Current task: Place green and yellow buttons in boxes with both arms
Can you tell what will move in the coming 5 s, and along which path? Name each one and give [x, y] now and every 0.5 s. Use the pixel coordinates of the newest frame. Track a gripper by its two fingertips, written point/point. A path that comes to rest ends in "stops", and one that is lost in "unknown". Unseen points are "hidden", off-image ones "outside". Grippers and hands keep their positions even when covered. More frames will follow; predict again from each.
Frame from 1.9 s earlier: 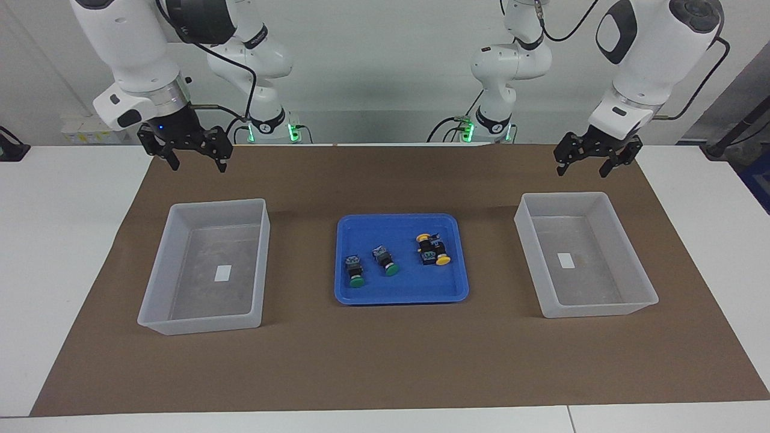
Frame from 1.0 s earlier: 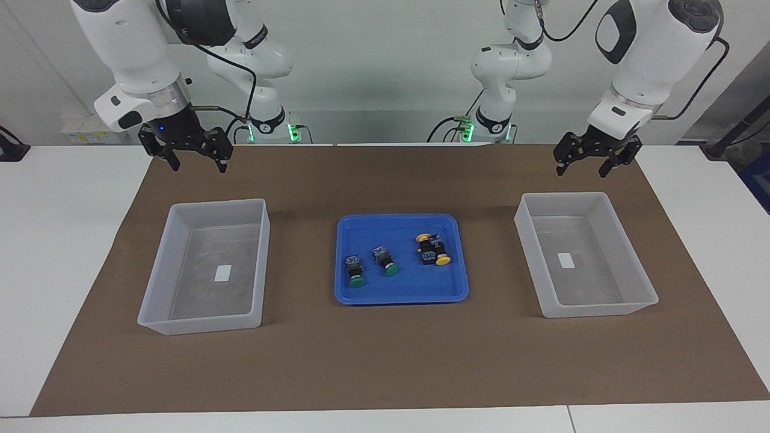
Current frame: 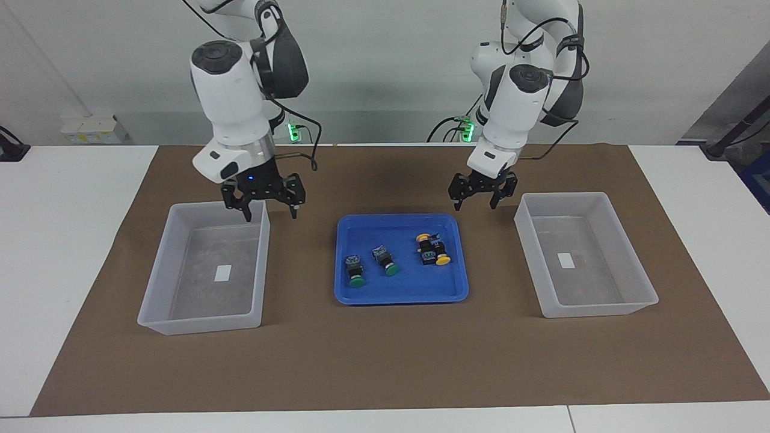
green button: [355, 272] [355, 272] [355, 272] [355, 272] [357, 272] [334, 270] [266, 268] [213, 272] [197, 296] [196, 302] [199, 302]
robot's left gripper: [458, 209]/[490, 207] [439, 223]/[469, 222] [420, 242]/[448, 240] [418, 248]/[445, 246] [412, 252]/[439, 250] [410, 251]/[437, 249] [409, 250]/[436, 248] [412, 251]/[437, 249] [418, 253]/[431, 251] stops
robot's right gripper: [251, 219]/[293, 216] [307, 250]/[345, 244] [339, 265]/[370, 258] [345, 272]/[371, 265] [348, 272]/[364, 267] [332, 270]/[347, 268] [247, 261]/[265, 260] [194, 271]/[211, 270] [193, 294]/[209, 292] [189, 299]/[209, 296] [177, 294]/[218, 288]

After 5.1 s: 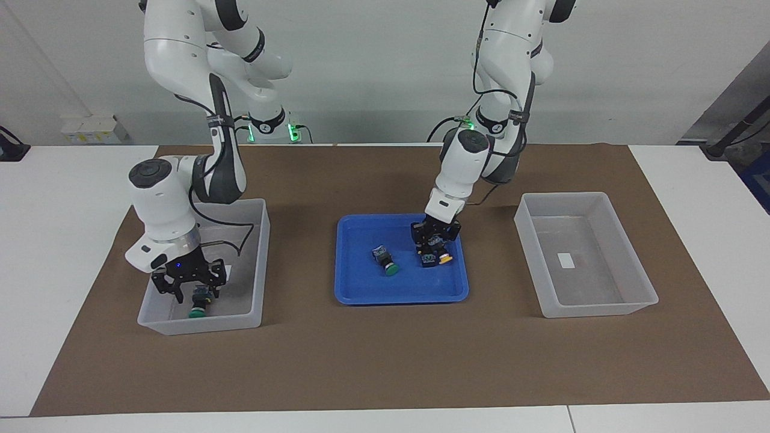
green button: [385, 261] [385, 261] [385, 261] [385, 261] [385, 261] [369, 262] [309, 262] [240, 272] [216, 291] [214, 300] [217, 300]
yellow button: [427, 251] [434, 250] [493, 250] [540, 254] [566, 256] [571, 256] stops
yellow button: [440, 250] [448, 249] [509, 248] [555, 253] [581, 256] [586, 256] [590, 258] stops
robot's left gripper: [425, 251]/[437, 249] [446, 243]/[459, 241] [519, 250]/[531, 247] [570, 251]/[583, 249] [556, 254]/[568, 252] [567, 253]/[579, 251] [567, 253]/[587, 249] [575, 247]/[606, 242] [580, 225]/[615, 222] [587, 186]/[626, 184] [586, 178]/[626, 176]
robot's right gripper: [177, 291]/[219, 284] [230, 263]/[272, 253] [321, 267]/[353, 251] [367, 263]/[395, 247] [373, 261]/[398, 248] [362, 264]/[375, 258] [267, 257]/[284, 255] [207, 267]/[225, 265] [211, 289]/[227, 288] [207, 293]/[224, 292] [201, 292]/[226, 290]

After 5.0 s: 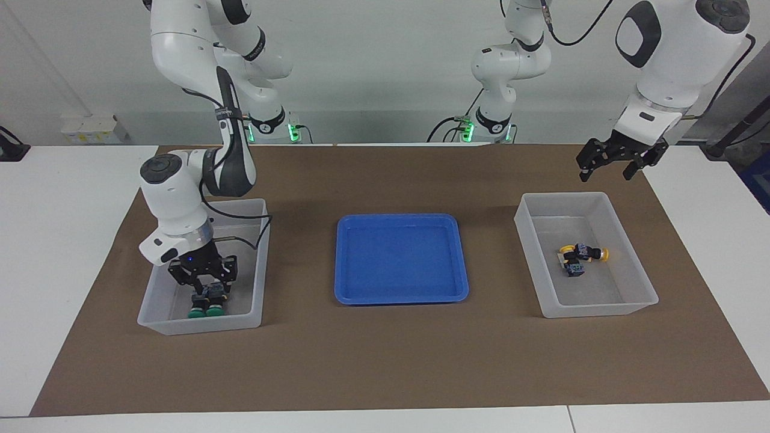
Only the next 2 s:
robot's right gripper: [202, 292]/[226, 291] [194, 245]/[234, 246] [180, 192]/[223, 194] [171, 171]/[215, 174] [176, 173]/[220, 175]

